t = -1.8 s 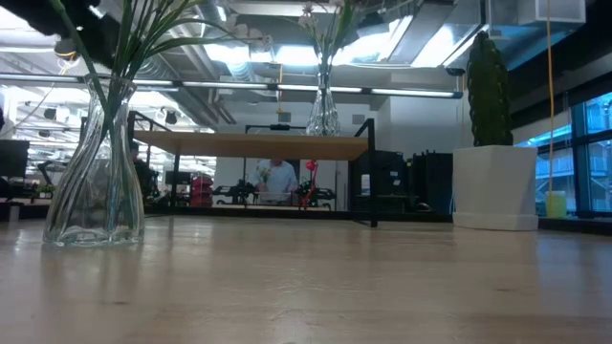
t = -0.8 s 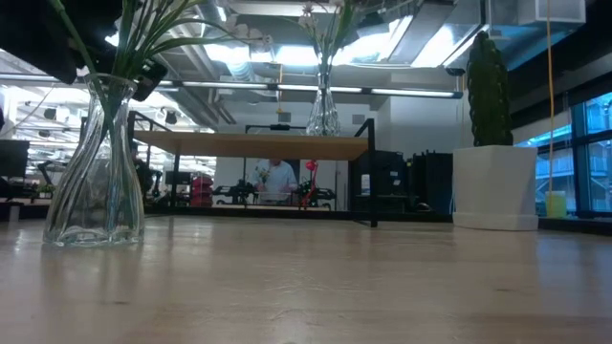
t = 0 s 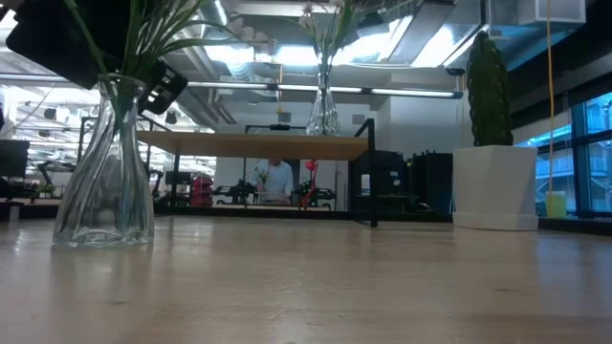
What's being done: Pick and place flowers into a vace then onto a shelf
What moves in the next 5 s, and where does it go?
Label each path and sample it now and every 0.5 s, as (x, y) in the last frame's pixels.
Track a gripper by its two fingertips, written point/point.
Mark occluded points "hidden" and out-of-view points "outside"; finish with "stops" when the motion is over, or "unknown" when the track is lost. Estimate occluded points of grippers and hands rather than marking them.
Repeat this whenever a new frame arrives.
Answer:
clear glass vase with flowers: (109, 161) (116, 162) (115, 161) (184, 89) (224, 56) (221, 83) (220, 93) (219, 99) (219, 104) stops
robot's left gripper: (145, 110)/(100, 90) (157, 127)/(113, 108) (158, 121)/(126, 106) (209, 22)/outside (230, 13)/(228, 4) (229, 55)/(231, 49) (224, 84)/(228, 79) (225, 91)/(229, 85) (219, 95)/(222, 91) (194, 95)/(199, 91) (162, 54)/(166, 43)

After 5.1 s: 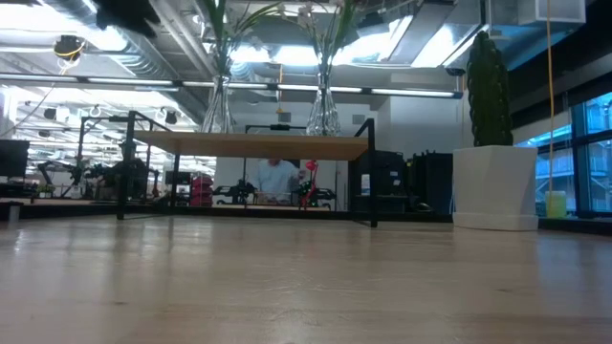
robot's left gripper: (153, 37)/(156, 25) outside outside (128, 30)/(128, 20) (153, 51)/(153, 43) (161, 44)/(160, 37) (170, 55)/(170, 48) (173, 72)/(173, 66) (173, 77)/(173, 72) (173, 82)/(173, 76) (174, 92)/(175, 88)

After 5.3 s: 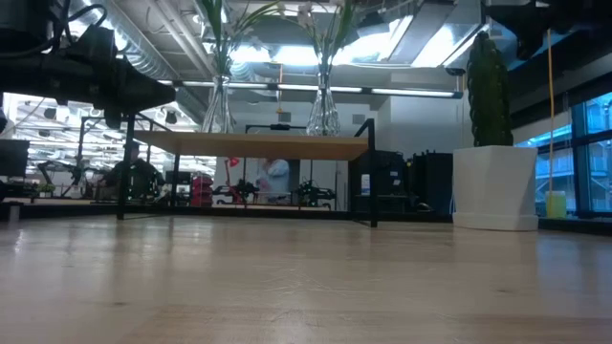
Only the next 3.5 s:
robot's right gripper: outside (478, 6)/(467, 25) (467, 41)/(461, 58) (463, 104)/(459, 118) stops

